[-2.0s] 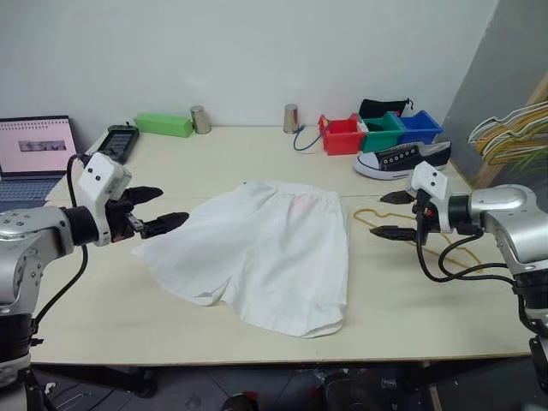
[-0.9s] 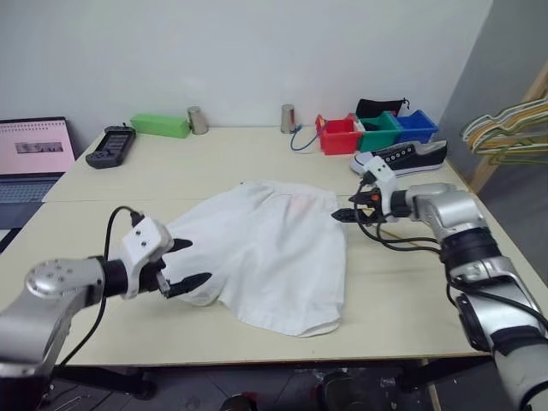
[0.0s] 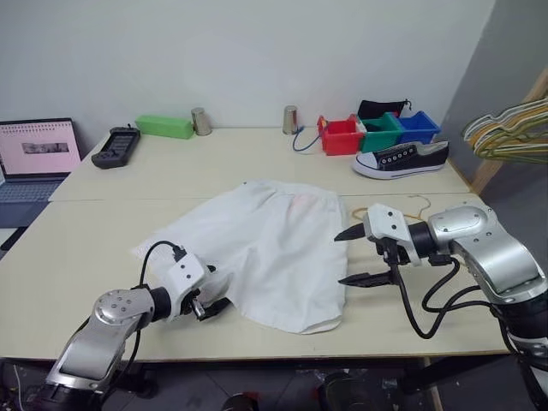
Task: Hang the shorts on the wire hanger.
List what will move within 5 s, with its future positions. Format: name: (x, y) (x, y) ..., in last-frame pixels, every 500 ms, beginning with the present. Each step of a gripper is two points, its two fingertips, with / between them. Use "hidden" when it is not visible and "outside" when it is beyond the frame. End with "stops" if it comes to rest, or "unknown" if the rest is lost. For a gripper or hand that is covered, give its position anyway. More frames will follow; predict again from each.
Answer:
white shorts: (260, 251) (258, 252) (252, 253) (231, 247) (218, 248) (231, 243) (236, 242) (236, 242) (235, 242) (234, 241) (247, 240)
yellow wire hanger: (420, 231) (416, 230) (410, 228) (413, 229) (401, 225) (413, 229) (422, 231) stops
left gripper: (216, 268)/(232, 299) (225, 277)/(231, 297) (210, 285)/(211, 288) (178, 218)/(180, 222) (170, 223)/(177, 237) (176, 234)/(192, 266) (217, 275)/(234, 307) (244, 303)/(261, 333) (245, 309)/(255, 326) (247, 315)/(249, 319) (238, 299)/(240, 302)
right gripper: (334, 240)/(337, 281) (334, 239)/(336, 279) (335, 233)/(334, 272) (334, 230)/(333, 270) (330, 227)/(328, 265) (314, 205)/(317, 241) (317, 209)/(323, 235) (322, 214)/(327, 230) (317, 218)/(320, 229) (312, 223)/(313, 228) (331, 241)/(333, 244)

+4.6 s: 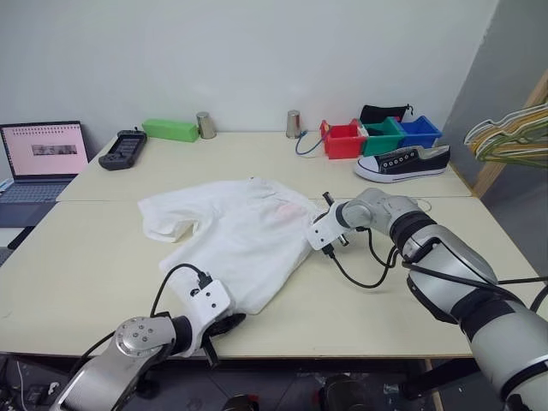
white shorts: (233, 241) (251, 240) (265, 248) (264, 280) (254, 261) (245, 242) (241, 244) (256, 253) (242, 97) (246, 158) (254, 185)
yellow wire hanger: (420, 234) (423, 235) (427, 236) (433, 237) (429, 234) (425, 230) (427, 227) (433, 230) (426, 225) (411, 219) (405, 220)
left gripper: (244, 313)/(247, 316) (236, 295)/(239, 299) (218, 295)/(220, 299) (172, 347)/(173, 351) (168, 335)/(169, 339) (164, 322)/(164, 327) (161, 322)/(162, 327) (178, 308)/(179, 312) (143, 36)/(145, 41) (184, 170)/(184, 174) (181, 209)/(181, 214)
right gripper: (312, 223)/(313, 227) (336, 245)/(338, 249) (354, 274)/(355, 279) (346, 315)/(345, 327) (329, 293)/(328, 302) (312, 270)/(311, 276) (308, 282)/(308, 288) (333, 299)/(332, 304) (309, 44)/(309, 48) (296, 176)/(296, 180) (303, 216)/(302, 221)

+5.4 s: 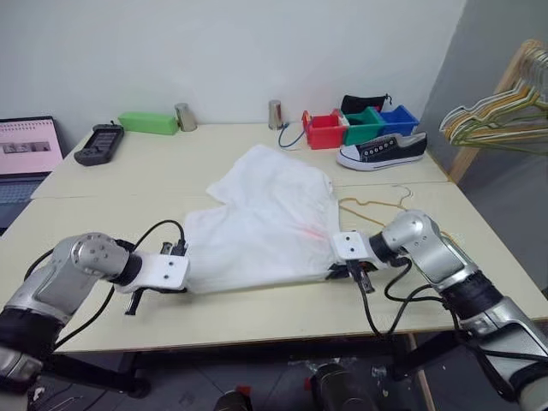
white shorts: (266, 228) (269, 243) (271, 253) (265, 256) (257, 262) (233, 270) (231, 271) (238, 269) (245, 267) (246, 267) (241, 268)
yellow wire hanger: (402, 219) (406, 222) (409, 223) (405, 222) (395, 217) (370, 213) (366, 211) (372, 212) (378, 213) (372, 202) (348, 175)
left gripper: (189, 286)/(189, 290) (187, 307)/(187, 311) (182, 312)/(178, 326) (208, 282)/(204, 312) (292, 231)/(300, 264) (317, 227)/(331, 259) (310, 227)/(327, 257) (307, 224)/(325, 254) (305, 222)/(323, 251) (290, 207)/(308, 235) (256, 172)/(276, 198)
right gripper: (328, 271)/(326, 277) (333, 295)/(331, 302) (336, 309)/(338, 324) (355, 276)/(359, 302) (406, 207)/(392, 229) (421, 194)/(405, 219) (418, 199)/(405, 220) (415, 212)/(407, 225) (412, 224)/(409, 229) (405, 215)/(404, 217) (390, 180)/(391, 183)

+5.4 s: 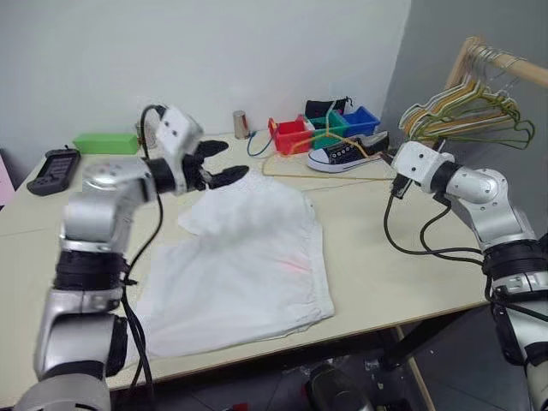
yellow wire hanger: (329, 154) (282, 153) (264, 159) (264, 160) (270, 161) (278, 163) (276, 164) (272, 165) (267, 167) (280, 181) (296, 195)
left gripper: (229, 145)/(250, 168) (240, 164)/(250, 190) (235, 172)/(243, 193) (237, 181)/(241, 193) (235, 172)/(242, 192) (231, 156)/(242, 188) (230, 158)/(240, 184) (235, 171)/(241, 187) (240, 184)/(242, 190) (239, 193)/(240, 196) (254, 197)/(255, 201)
right gripper: (378, 152)/(380, 156) (338, 142)/(336, 149) (324, 141)/(322, 148) (324, 140)/(322, 147) (329, 141)/(328, 148) (337, 144)/(337, 151) (337, 145)/(335, 152) (333, 146)/(330, 153) (329, 146)/(326, 153) (342, 157)/(333, 185) (342, 170)/(343, 208)

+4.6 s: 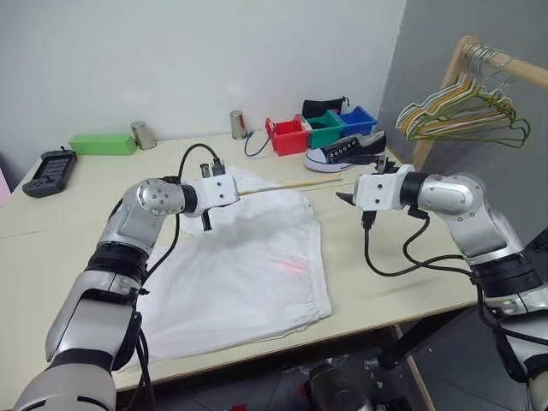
white shorts: (236, 270) (236, 270) (236, 270) (236, 270) (236, 270) (236, 270) (238, 270) (246, 268) (258, 264) (263, 262) (266, 260)
yellow wire hanger: (283, 185) (299, 197) (297, 203) (298, 201) (311, 208) (362, 227) (391, 252) (384, 278) (398, 275) (410, 286) (395, 278)
left gripper: (238, 194)/(240, 198) (259, 198)/(259, 201) (257, 203)/(257, 206) (259, 196)/(259, 206) (259, 186)/(258, 221) (241, 213)/(254, 246) (231, 234)/(252, 265) (225, 240)/(247, 271) (225, 240)/(246, 271) (224, 244)/(245, 274) (221, 245)/(242, 277)
right gripper: (346, 159)/(336, 193) (341, 172)/(345, 212) (346, 179)/(347, 206) (346, 191)/(346, 196) (357, 209)/(357, 212) (402, 268)/(401, 271) (429, 318)/(428, 322) (418, 349)/(418, 353) (427, 349)/(426, 353) (437, 362)/(437, 365) (420, 352)/(419, 356)

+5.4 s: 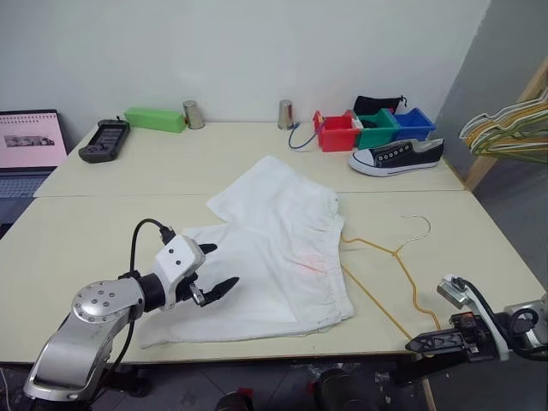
white shorts: (268, 258) (268, 256) (273, 255) (274, 249) (264, 241) (247, 242) (237, 245) (229, 248) (224, 251) (220, 253) (218, 255)
yellow wire hanger: (384, 271) (363, 268) (356, 245) (362, 209) (326, 177) (288, 179) (274, 182) (266, 183) (263, 185) (268, 188) (271, 189)
left gripper: (218, 247)/(240, 278) (220, 244)/(240, 277) (220, 243)/(241, 276) (220, 242)/(241, 274) (215, 185)/(235, 223) (226, 134)/(237, 178) (230, 139)/(235, 178) (229, 155)/(233, 183) (231, 173)/(232, 182) (233, 176)/(234, 182) (235, 178)/(235, 182)
right gripper: (406, 344)/(405, 348) (382, 341)/(381, 344) (366, 310)/(366, 313) (366, 271)/(366, 274) (353, 227)/(353, 230) (336, 208)/(337, 211) (325, 203)/(325, 206) (314, 197)/(314, 200) (310, 193)/(310, 199) (320, 191)/(316, 211) (326, 189)/(320, 218)

